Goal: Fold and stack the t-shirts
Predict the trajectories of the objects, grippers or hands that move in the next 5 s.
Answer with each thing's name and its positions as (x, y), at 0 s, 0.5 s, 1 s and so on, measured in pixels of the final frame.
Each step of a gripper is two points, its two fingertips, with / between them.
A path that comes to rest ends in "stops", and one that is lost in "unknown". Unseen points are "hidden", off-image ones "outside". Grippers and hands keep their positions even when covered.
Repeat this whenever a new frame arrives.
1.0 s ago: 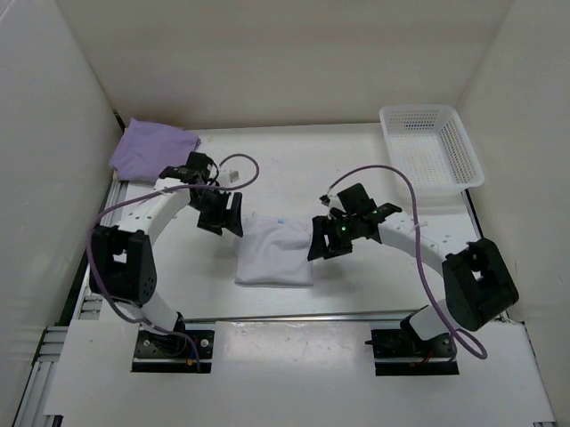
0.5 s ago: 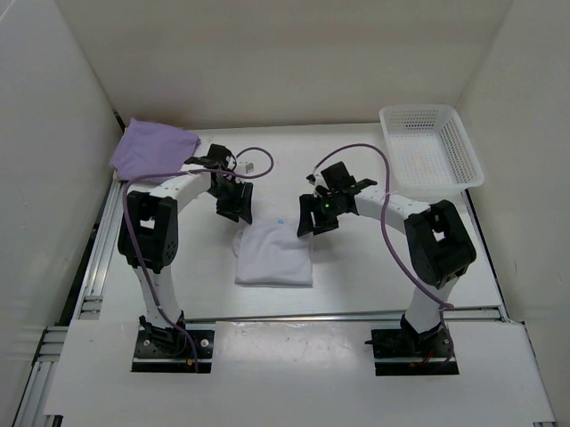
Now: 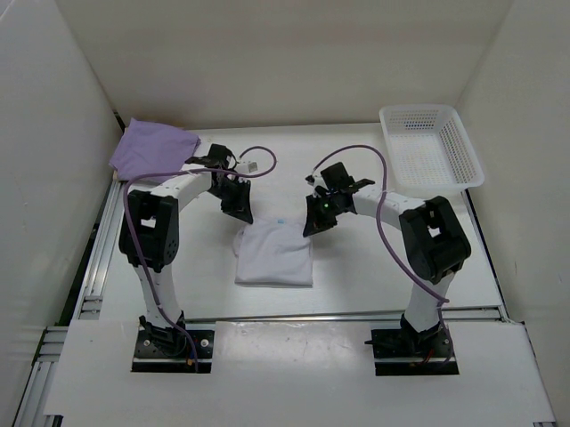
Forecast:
white folded t-shirt: (274, 252) (275, 242) (276, 233) (276, 225) (276, 225) (276, 225) (269, 219) (246, 198) (223, 176) (202, 161) (185, 155)
robot's left gripper: (253, 222)/(253, 222) (250, 209)/(250, 209) (244, 205)/(244, 205) (233, 194)/(241, 193) (217, 186)/(233, 185) (230, 228)/(249, 228) (248, 236)/(253, 233) (227, 211)/(227, 211) (197, 181)/(197, 181) (176, 155)/(177, 155) (155, 144)/(156, 144)
robot's right gripper: (304, 234)/(304, 234) (306, 214)/(306, 214) (301, 203)/(301, 203) (302, 193)/(308, 195) (314, 193)/(320, 195) (311, 226)/(316, 228) (305, 228)/(309, 230) (313, 225)/(317, 227) (321, 224)/(326, 226) stops

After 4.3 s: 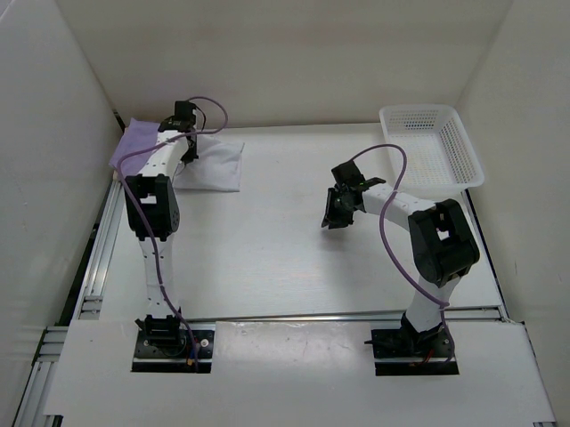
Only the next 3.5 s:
white folded t-shirt: (210, 165) (193, 158) (175, 151) (160, 145) (158, 144) stops
robot's left gripper: (183, 162)/(183, 162) (168, 148)/(169, 148) (136, 140)/(137, 140) (111, 150)/(134, 144) (113, 131)/(138, 124) (153, 205)/(181, 201) (128, 250)/(156, 240) (126, 254)/(155, 244)
robot's right gripper: (323, 225)/(328, 226) (324, 225)/(330, 226) (325, 227)/(330, 228) (324, 225)/(330, 226) (323, 223)/(330, 224) (335, 211)/(360, 213) (340, 217)/(367, 221) (340, 217)/(367, 221)

